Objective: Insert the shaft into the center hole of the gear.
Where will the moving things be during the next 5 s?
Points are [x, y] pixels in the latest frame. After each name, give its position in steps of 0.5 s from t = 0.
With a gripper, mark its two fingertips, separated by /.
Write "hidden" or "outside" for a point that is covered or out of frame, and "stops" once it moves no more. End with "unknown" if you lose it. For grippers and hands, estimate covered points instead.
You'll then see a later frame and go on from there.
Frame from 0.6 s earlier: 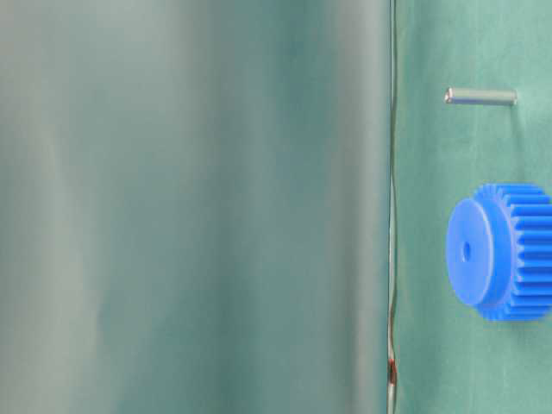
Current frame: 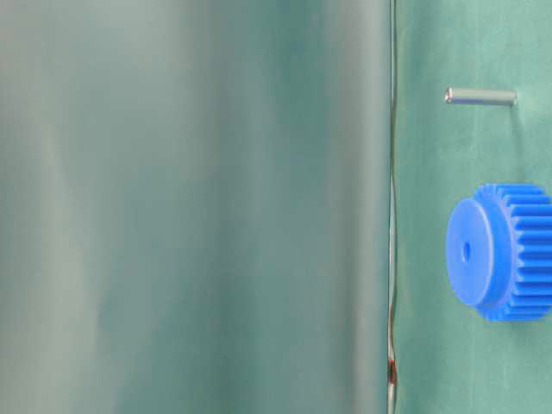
silver metal shaft: [481, 97] [481, 97] [481, 97] [481, 97] [481, 97] [452, 99] [402, 103] [384, 161] [387, 254] [438, 256] [410, 257]
black robot gripper: outside outside [372, 67]/[345, 75] [407, 82]/[390, 84] [443, 97]/[434, 93] [427, 104]/[422, 98] [375, 107]/[371, 101] [355, 165]/[352, 159] [358, 259]/[354, 252] [412, 268]/[407, 260] [383, 266]/[379, 259]

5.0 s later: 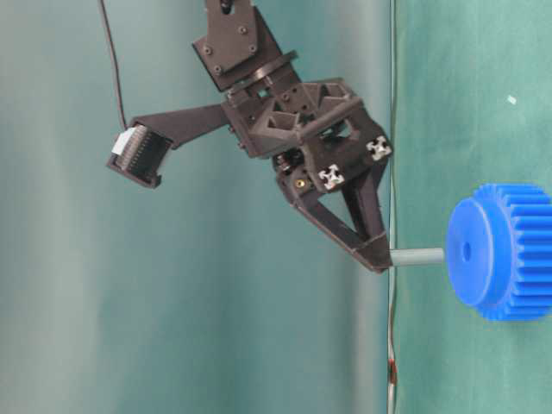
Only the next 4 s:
silver metal shaft: [410, 257] [425, 255] [439, 252] [455, 251] [473, 251] [487, 251] stops
black robot gripper: [383, 267]/[379, 259] [399, 264]/[394, 256] [415, 261]/[410, 253] [433, 260]/[425, 251] [456, 261]/[438, 250] [446, 257]/[423, 246] [289, 233]/[282, 227] [212, 118]/[205, 115] [185, 41]/[181, 38]

